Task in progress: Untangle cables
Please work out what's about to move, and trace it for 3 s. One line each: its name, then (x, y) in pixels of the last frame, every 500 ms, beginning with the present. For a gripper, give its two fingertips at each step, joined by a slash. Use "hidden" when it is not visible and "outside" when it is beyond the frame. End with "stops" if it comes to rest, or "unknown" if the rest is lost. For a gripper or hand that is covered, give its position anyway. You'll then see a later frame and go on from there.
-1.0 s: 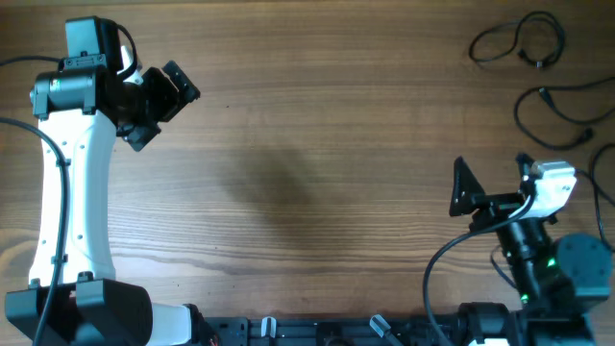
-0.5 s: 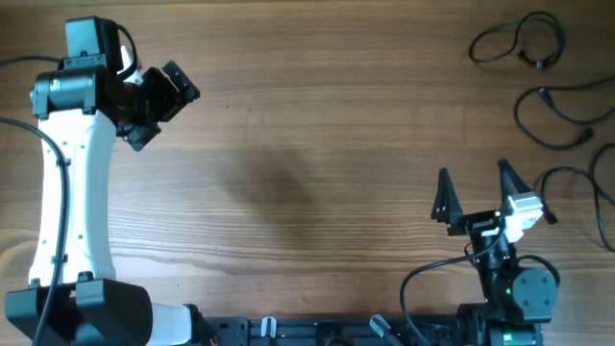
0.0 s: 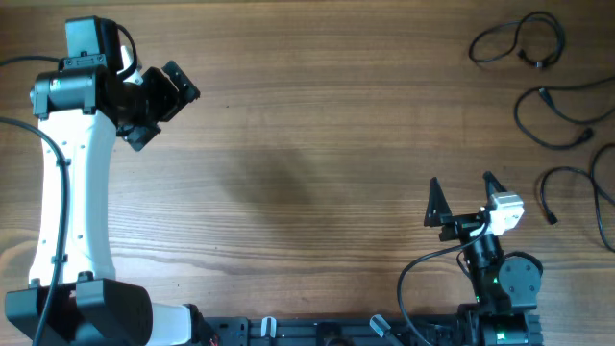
robot's left gripper: (160, 126)/(197, 91) (160, 126)/(197, 92) (160, 126)/(197, 91) (131, 124)/(174, 89) (139, 154)/(192, 151) (172, 173)/(224, 184) (178, 180)/(228, 189)

